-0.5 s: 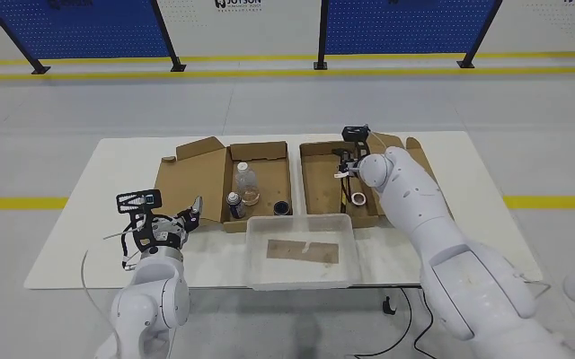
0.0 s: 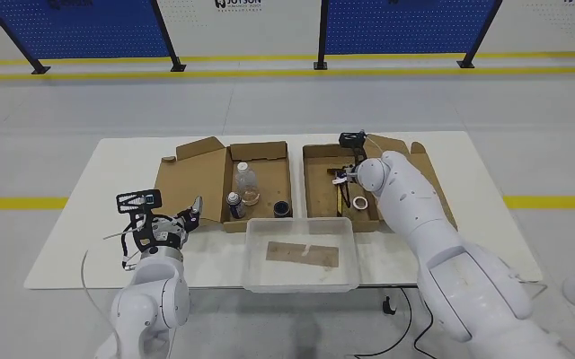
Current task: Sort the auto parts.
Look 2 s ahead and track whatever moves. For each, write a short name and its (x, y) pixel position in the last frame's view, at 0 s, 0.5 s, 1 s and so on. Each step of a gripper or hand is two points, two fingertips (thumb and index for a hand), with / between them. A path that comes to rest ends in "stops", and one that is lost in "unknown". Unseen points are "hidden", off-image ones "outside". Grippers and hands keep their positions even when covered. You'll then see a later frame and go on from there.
black wire harness with white connectors: (344, 190) (353, 171) (362, 160) (379, 174) (396, 193)
robot's right gripper: (335, 174)/(352, 174) (327, 150)/(363, 153) (340, 121)/(376, 129) (353, 122)/(390, 131) (373, 151)/(415, 156)

